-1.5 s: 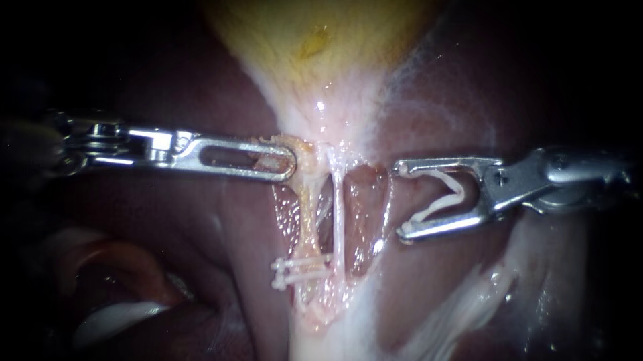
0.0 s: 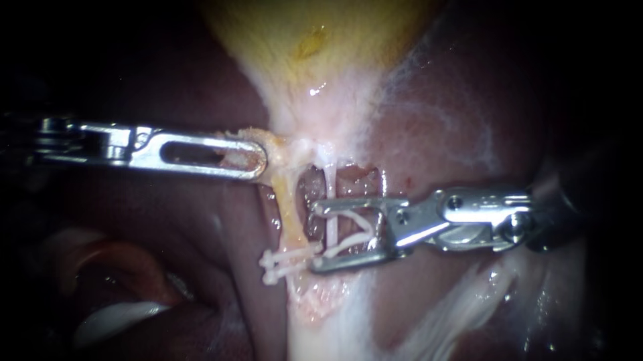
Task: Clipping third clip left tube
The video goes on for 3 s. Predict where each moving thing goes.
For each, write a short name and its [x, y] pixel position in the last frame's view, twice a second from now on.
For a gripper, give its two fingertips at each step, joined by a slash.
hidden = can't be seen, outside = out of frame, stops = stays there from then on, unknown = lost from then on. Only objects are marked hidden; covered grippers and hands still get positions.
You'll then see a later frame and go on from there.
white surgical clip: [346, 233] [327, 233] [309, 233] [296, 217] [289, 205] stops
right gripper: [312, 208]/[311, 266] [295, 209]/[292, 264] [277, 210]/[273, 263] [260, 195]/[260, 245] [254, 187]/[253, 230] [253, 194]/[251, 221] [252, 203]/[250, 214]

